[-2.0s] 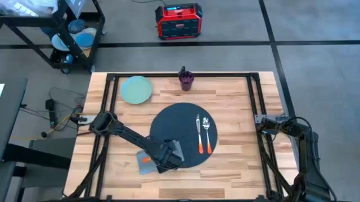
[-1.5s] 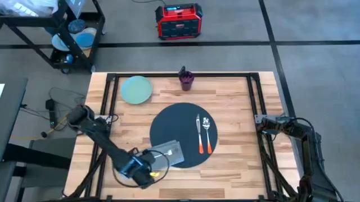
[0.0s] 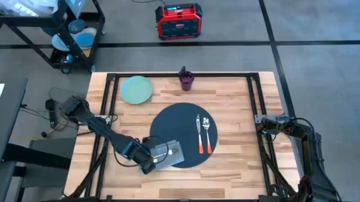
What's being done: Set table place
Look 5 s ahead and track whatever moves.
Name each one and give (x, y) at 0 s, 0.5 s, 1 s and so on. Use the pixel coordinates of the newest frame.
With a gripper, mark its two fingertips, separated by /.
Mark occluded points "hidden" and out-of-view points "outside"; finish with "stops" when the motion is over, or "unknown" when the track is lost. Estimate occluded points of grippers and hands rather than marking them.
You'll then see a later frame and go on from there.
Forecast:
dark round placemat: (183, 135) (183, 135) (183, 135) (183, 135) (183, 134) (184, 132) (185, 128) (189, 125) (193, 125) (193, 126) (191, 128)
grey folded napkin: (160, 157) (160, 157) (160, 157) (160, 157) (160, 156) (159, 152) (161, 141) (168, 135) (175, 137) (176, 140) (175, 145)
orange-handled fork: (161, 155) (161, 155) (161, 155) (161, 155) (160, 155) (159, 149) (161, 139) (167, 133) (175, 135) (179, 137) (180, 141)
orange-handled knife: (200, 134) (200, 134) (200, 134) (200, 134) (200, 134) (199, 133) (199, 132) (202, 130) (207, 129) stops
orange-handled spoon: (208, 135) (208, 135) (208, 135) (208, 135) (208, 135) (207, 135) (206, 135) (209, 134) (214, 132) stops
left gripper: (145, 173)/(151, 164) (141, 167)/(146, 157) (141, 164)/(145, 155) (142, 162)/(144, 156) (142, 163)/(144, 160) (142, 158)/(144, 156) (148, 151)/(150, 149) (158, 149)/(159, 146) (170, 155)/(170, 151) (173, 159)/(174, 155) (173, 164)/(173, 160)

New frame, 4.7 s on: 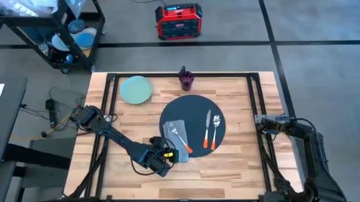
left gripper: (174, 160)/(175, 157) (172, 166)/(172, 163) (171, 170)/(171, 161) (178, 167)/(180, 158) (181, 143)/(183, 135) (181, 142)/(185, 135) (179, 146)/(184, 139) (176, 145)/(183, 140) (175, 143)/(181, 139) stops

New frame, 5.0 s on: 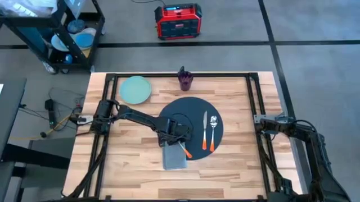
orange-handled fork: (181, 144) (181, 144) (183, 143) (180, 144) (177, 146) (173, 149) (173, 148) (173, 148) (174, 148) (173, 146) (172, 144)
left gripper: (178, 143)/(181, 141) (179, 143)/(182, 141) (181, 142)/(184, 141) (180, 145)/(183, 145) (177, 149)/(181, 149) (175, 153)/(179, 154) (174, 153)/(180, 152) (173, 153)/(181, 150) (175, 151)/(181, 149) (177, 150)/(181, 148) (177, 149)/(181, 146)

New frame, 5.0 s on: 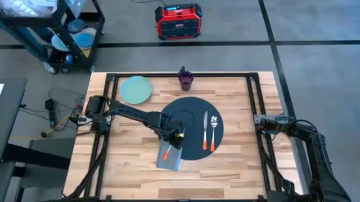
left gripper: (177, 149)/(181, 146) (182, 140)/(186, 137) (176, 141)/(180, 139) (185, 144)/(189, 141) (171, 141)/(178, 134) (143, 133)/(153, 120) (120, 127)/(134, 108) (124, 126)/(137, 107) (135, 128)/(144, 109) (142, 133)/(150, 119) (149, 137)/(156, 128)
right gripper: outside outside outside outside outside outside (207, 99)/(210, 101) (195, 105)/(198, 108) (199, 109)/(202, 111) (199, 110)/(202, 113) (200, 112)/(202, 114)

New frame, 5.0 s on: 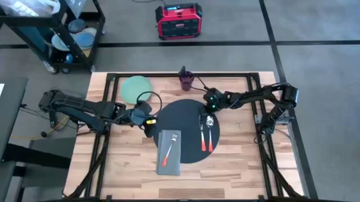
grey folded napkin: (169, 153) (169, 153) (169, 153) (169, 153) (169, 154) (169, 154) (163, 152) (160, 149) stops
orange-handled fork: (170, 149) (170, 149) (170, 149) (170, 149) (170, 150) (170, 151) (165, 149) (160, 147) stops
left gripper: (149, 137)/(156, 128) (149, 137)/(156, 128) (149, 137)/(156, 128) (150, 139)/(157, 131) (154, 148)/(159, 143) (158, 157)/(161, 155) (153, 156)/(156, 154) (148, 157)/(151, 154) (149, 154)/(152, 152) (151, 152)/(153, 150) (152, 149)/(155, 148)

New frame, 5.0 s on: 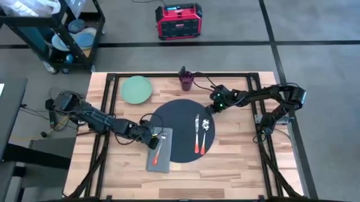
dark round placemat: (182, 131) (181, 130) (181, 129) (181, 128) (181, 128) (183, 129) (183, 129) (183, 134) (182, 139) (183, 140) (185, 135)
grey folded napkin: (160, 150) (152, 148) (145, 146) (139, 144) stops
orange-handled fork: (160, 148) (152, 146) (143, 144) (136, 142) stops
left gripper: (152, 149)/(155, 148) (147, 149)/(150, 147) (142, 148)/(145, 146) (141, 146)/(143, 145) (154, 141)/(157, 139) (161, 152)/(164, 150) (164, 164)/(167, 160) (167, 167)/(170, 163) (169, 169)/(172, 166) (171, 169)/(174, 166) (172, 165)/(175, 163)
right gripper: (206, 111)/(209, 113) (206, 111)/(209, 114) (207, 112)/(210, 115) (207, 112)/(210, 115) (207, 111)/(210, 113) (212, 99)/(217, 104) (212, 101)/(217, 107) (212, 102)/(217, 108) (212, 104)/(218, 109) stops

